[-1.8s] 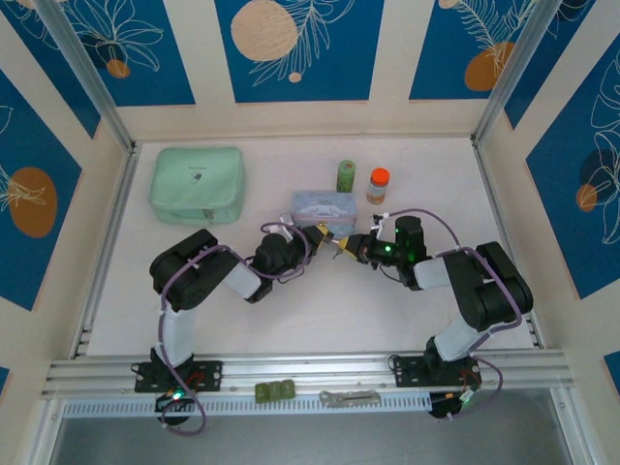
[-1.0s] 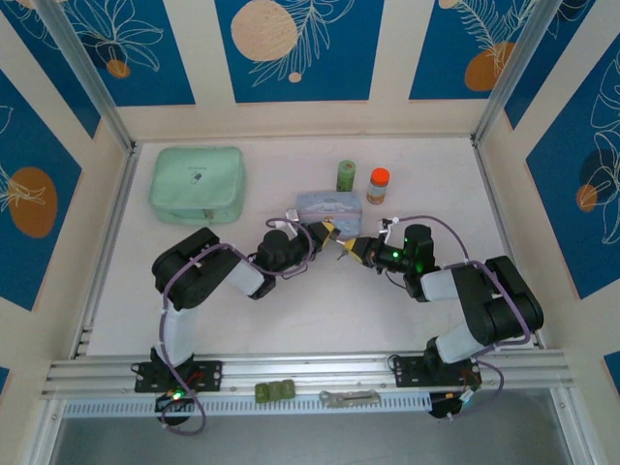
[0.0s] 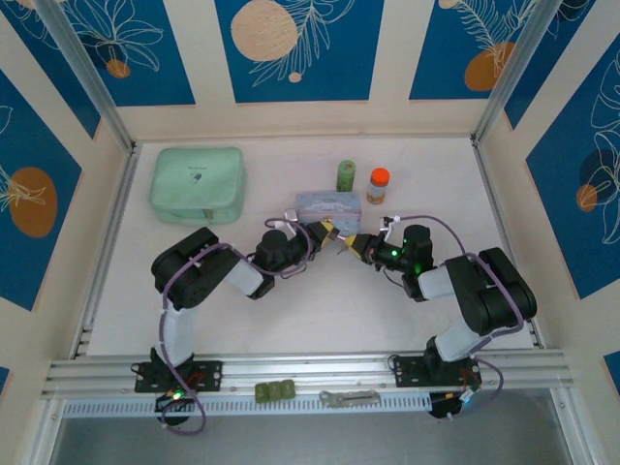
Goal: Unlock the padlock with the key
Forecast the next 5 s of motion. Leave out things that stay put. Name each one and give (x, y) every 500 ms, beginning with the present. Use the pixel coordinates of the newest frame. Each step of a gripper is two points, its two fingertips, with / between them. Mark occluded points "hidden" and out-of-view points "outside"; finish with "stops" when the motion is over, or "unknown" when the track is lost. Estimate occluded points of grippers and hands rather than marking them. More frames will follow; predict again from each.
blue cartoon tin box: (327, 214) (327, 214) (323, 212) (319, 210) (316, 209) (314, 209) (312, 208) (310, 207) (308, 206) (309, 208) (311, 211)
small black padlock: (331, 232) (331, 231) (328, 229) (325, 228) (321, 228) (318, 229) (316, 230) (315, 225) (314, 223) (314, 225) (313, 231)
silver key on a ring: (345, 240) (343, 240) (340, 238) (336, 235) (333, 234) (330, 236) (327, 238) (326, 235) (325, 233) (323, 236) (319, 244)
robot's left gripper: (331, 228)/(331, 227) (331, 228)/(331, 226) (332, 227)/(332, 226) (325, 226)/(325, 224) (321, 226)/(321, 225) (319, 227)/(319, 226) (315, 228)/(316, 227) (315, 223)/(315, 222) (315, 222)/(316, 221) (316, 222)/(316, 221) (313, 232)/(313, 231)
robot's right gripper: (347, 241)/(347, 241) (345, 240)/(345, 241) (347, 239)/(347, 239) (338, 235)/(338, 235) (335, 233)/(335, 233) (332, 235)/(332, 235) (328, 238)/(328, 238) (326, 236)/(326, 236) (326, 235)/(326, 235) (326, 236)/(326, 236) (317, 251)/(317, 251)

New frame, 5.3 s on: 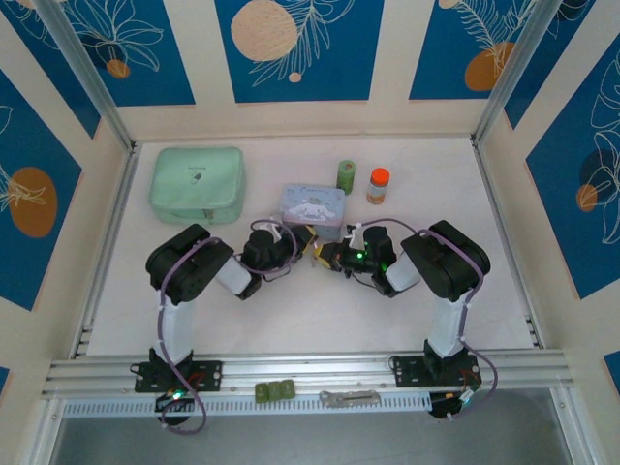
silver key on a ring: (316, 250) (316, 251) (317, 252) (320, 249) (324, 246) (328, 251) (328, 255) (327, 252) stops
robot's left gripper: (313, 238)/(316, 233) (318, 244)/(320, 240) (319, 247)/(322, 241) (313, 243)/(318, 236) (309, 252)/(314, 244) (303, 253)/(308, 246) (316, 233)/(320, 229) (325, 239)/(328, 238) (327, 239)/(327, 239) (327, 237)/(327, 237) (298, 231)/(307, 226)
robot's right gripper: (315, 253)/(315, 253) (317, 252)/(317, 252) (318, 253)/(318, 253) (321, 252)/(321, 252) (325, 248)/(325, 249) (331, 254)/(331, 254) (329, 259)/(329, 259) (327, 254)/(327, 254) stops

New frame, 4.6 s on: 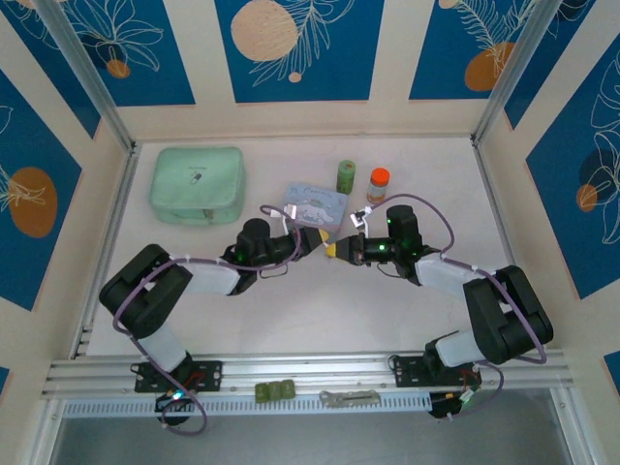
small black padlock: hidden hidden (304, 238) (307, 238) (311, 238) (316, 238) (319, 238) (322, 233) stops
silver key on a ring: (327, 248) (328, 248) (328, 247) (328, 247) (328, 250) (333, 259) (333, 258) (329, 252) (329, 249) stops
robot's left gripper: (326, 238)/(328, 236) (294, 236)/(304, 232) (293, 241)/(305, 241) (303, 238)/(311, 238) (314, 243)/(317, 243) (319, 240)/(320, 239) (320, 242)/(321, 240) (321, 236)/(322, 235) stops
robot's right gripper: (328, 251)/(328, 251) (331, 253)/(331, 253) (330, 251)/(331, 251) (330, 251)/(330, 251) (330, 251)/(330, 251) (335, 264)/(335, 264) (334, 260)/(334, 260) (329, 255)/(329, 255) (329, 251)/(329, 251) stops

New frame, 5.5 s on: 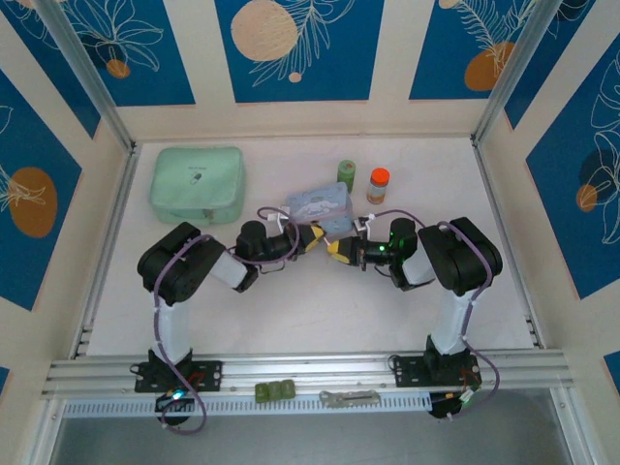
silver key on a ring: (328, 245) (328, 245) (328, 245) (329, 246) (332, 251) (335, 256) (337, 257) (336, 257) (334, 252) (332, 246) (331, 243)
robot's right gripper: (329, 248)/(329, 248) (329, 248)/(329, 248) (328, 248)/(328, 248) (329, 249)/(329, 249) (331, 253)/(332, 253) (335, 259)/(336, 259) (338, 261)/(338, 261) (337, 260)/(337, 260) (336, 258)/(336, 258) (333, 252)/(333, 252) (331, 246)/(331, 246)

